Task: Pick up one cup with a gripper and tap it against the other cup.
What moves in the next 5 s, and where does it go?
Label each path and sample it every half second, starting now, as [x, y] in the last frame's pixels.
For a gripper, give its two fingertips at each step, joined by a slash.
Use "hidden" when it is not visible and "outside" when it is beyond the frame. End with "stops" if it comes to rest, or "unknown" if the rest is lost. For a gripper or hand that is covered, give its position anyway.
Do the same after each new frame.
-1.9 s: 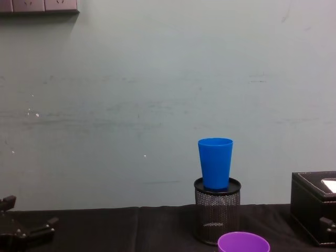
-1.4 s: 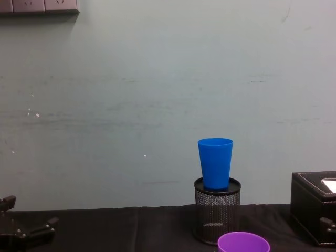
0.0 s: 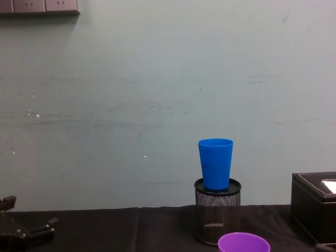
purple plastic cup: [243, 251] [243, 251] [243, 251] [243, 251] [241, 251] [240, 220] [242, 175] stops
robot's right gripper: outside outside/[281, 249] outside/[254, 242] outside/[245, 237] outside/[242, 240] [217, 210]/[239, 194] [219, 160]/[241, 150] stops

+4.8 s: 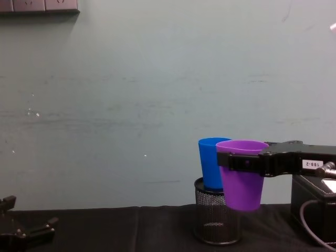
purple plastic cup: [242, 174] [242, 174] [242, 174] [242, 174] [241, 176] [237, 179] [231, 180] [226, 172] [226, 167] [225, 163] [225, 162]
robot's right gripper: [219, 158]/[242, 149] [219, 158]/[242, 149] [219, 158]/[242, 149] [219, 158]/[242, 149] [219, 158]/[242, 149] [213, 173]/[236, 164] [211, 166]/[234, 157] [206, 158]/[228, 151] [205, 152]/[227, 146] [204, 148]/[226, 142] [204, 148]/[226, 142]

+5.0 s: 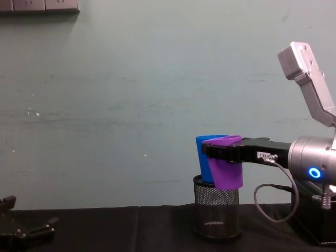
purple plastic cup: [225, 162] [225, 162] [225, 162] [225, 162] [225, 162] [225, 162] [225, 162] [225, 162] [225, 161] [222, 162] [231, 185]
robot's right gripper: [204, 148]/[226, 142] [204, 148]/[226, 143] [204, 148]/[226, 142] [204, 148]/[226, 142] [204, 148]/[226, 142] [204, 148]/[226, 142] [204, 148]/[226, 142] [204, 148]/[226, 142] [204, 148]/[226, 142] [200, 146]/[223, 139] [206, 162]/[232, 154]

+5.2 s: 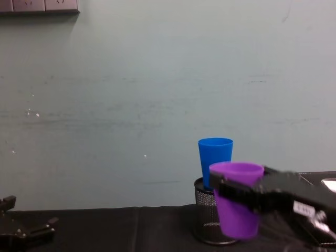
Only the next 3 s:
purple plastic cup: [238, 200] [238, 223] [238, 247] [239, 251] stops
robot's right gripper: [211, 180]/[237, 170] [211, 226]/[238, 211] [212, 247]/[239, 231] outside/[241, 236] outside/[243, 234] [208, 241]/[245, 218] [243, 177]/[285, 160]

